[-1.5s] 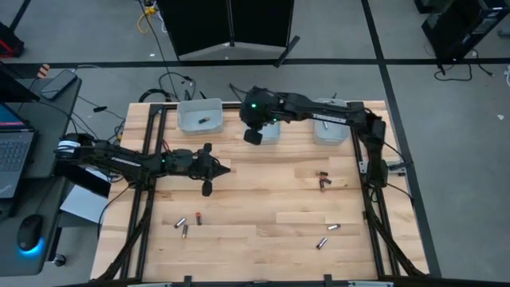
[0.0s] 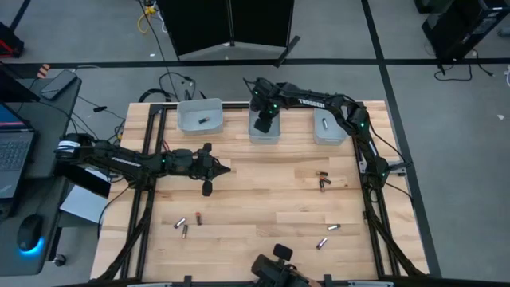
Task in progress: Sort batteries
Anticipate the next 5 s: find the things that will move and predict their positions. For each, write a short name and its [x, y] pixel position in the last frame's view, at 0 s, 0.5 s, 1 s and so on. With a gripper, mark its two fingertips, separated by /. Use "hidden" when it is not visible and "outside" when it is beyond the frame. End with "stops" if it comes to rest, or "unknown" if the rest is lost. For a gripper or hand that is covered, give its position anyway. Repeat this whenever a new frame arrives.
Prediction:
robot's left gripper: [231, 170]/[231, 171] [231, 170]/[231, 171] [231, 170]/[231, 171] [231, 166]/[231, 166] [229, 151]/[229, 152] [232, 138]/[232, 138] [222, 149]/[222, 149] [195, 159]/[196, 159] [193, 163]/[195, 168] [189, 164]/[193, 170] [189, 167]/[193, 171]
robot's right gripper: [262, 119]/[263, 117] [263, 122]/[264, 120] [260, 120]/[262, 116] [266, 130]/[266, 130] [270, 137]/[270, 137] [266, 139]/[266, 139] [259, 145]/[259, 144] [258, 156]/[258, 156] stops

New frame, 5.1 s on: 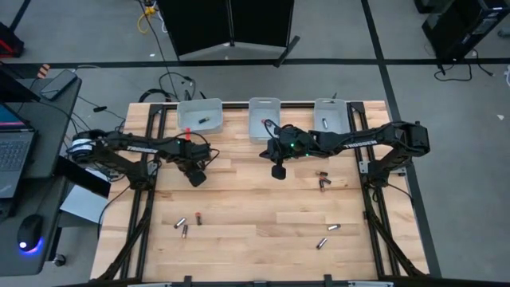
black and copper battery: hidden hidden hidden hidden hidden [231, 141] [240, 134] [243, 132] stops
robot's left gripper: [190, 168]/[193, 171] [194, 170]/[195, 171] [236, 171]/[237, 172] [250, 167]/[250, 169] [254, 166]/[254, 168] [255, 166]/[255, 168] [257, 165]/[257, 167] [260, 168]/[260, 170] [258, 163]/[259, 169] [245, 139]/[246, 141] [239, 124]/[239, 124]
robot's right gripper: [260, 156]/[260, 156] [260, 158]/[260, 158] [264, 168]/[264, 168] [257, 163]/[257, 159] [255, 166]/[254, 159] [254, 164]/[254, 160] [254, 165]/[253, 160] [254, 165]/[254, 162] [270, 138]/[271, 135] [311, 112]/[313, 111] [320, 118]/[322, 117]

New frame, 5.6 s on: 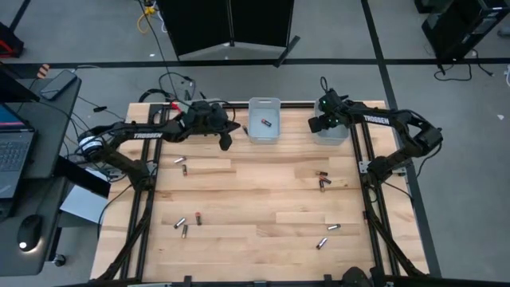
black and copper battery: [322, 186] [322, 186] [322, 186] [322, 186] [322, 186] [322, 186] [322, 186] [320, 186] [313, 188] stops
robot's right gripper: [321, 123]/[324, 122] [322, 120]/[326, 118] [316, 128]/[317, 127] [318, 161]/[320, 158] [329, 179]/[332, 174] [329, 184]/[331, 179] [328, 185]/[331, 180] [328, 185]/[329, 182] [322, 184]/[323, 182] [286, 134]/[287, 131] [270, 116]/[270, 114]

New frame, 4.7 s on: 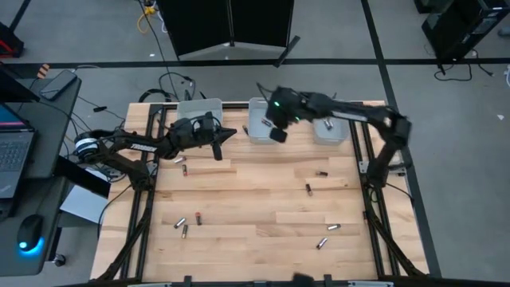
black and copper battery: [308, 190] [312, 189] [316, 188] [320, 187] [324, 186] [330, 184] hidden hidden hidden hidden hidden
robot's right gripper: [274, 122]/[275, 120] [271, 117]/[271, 115] [270, 118]/[271, 116] [270, 118]/[271, 113] [277, 135]/[277, 135] [314, 173]/[315, 172] [337, 188]/[343, 184] [337, 191]/[340, 188] [329, 188]/[329, 188] [338, 182]/[343, 178] [340, 185]/[341, 183]

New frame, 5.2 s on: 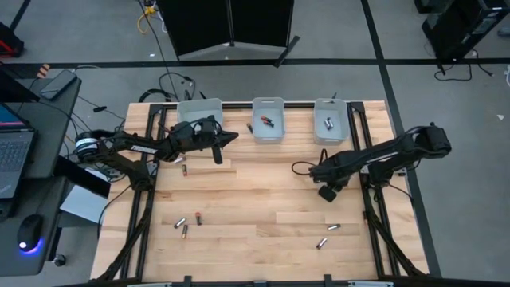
black and copper battery: hidden [284, 171] [266, 160] [264, 157] [264, 156] [263, 152] [245, 134] hidden hidden hidden hidden
robot's left gripper: [239, 134]/[239, 134] [242, 143]/[242, 143] [249, 149]/[249, 153] [256, 150]/[256, 157] [268, 153]/[267, 160] [268, 154]/[268, 157] [253, 134]/[253, 136] [215, 117]/[216, 119] [203, 119]/[204, 121] stops
robot's right gripper: [336, 187]/[337, 186] [284, 174]/[284, 172] [264, 160]/[264, 158] [262, 158]/[263, 155] [262, 158]/[263, 155] [262, 158]/[263, 155] [265, 159]/[268, 148] [269, 158]/[270, 153] stops

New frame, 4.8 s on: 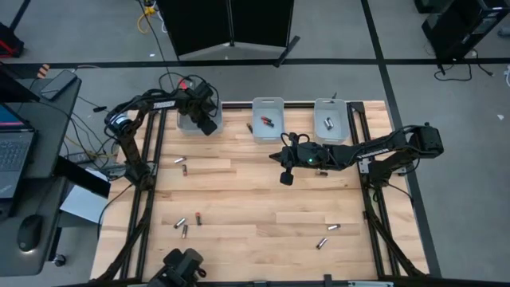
robot's left gripper: [204, 122]/[205, 124] [205, 119]/[207, 122] [207, 106]/[209, 109] [212, 118]/[214, 121] [199, 158]/[201, 162] [196, 187]/[197, 191] [182, 210]/[185, 215] [175, 221]/[179, 228] [174, 222]/[179, 229] [175, 221]/[177, 223] [198, 195]/[199, 196]

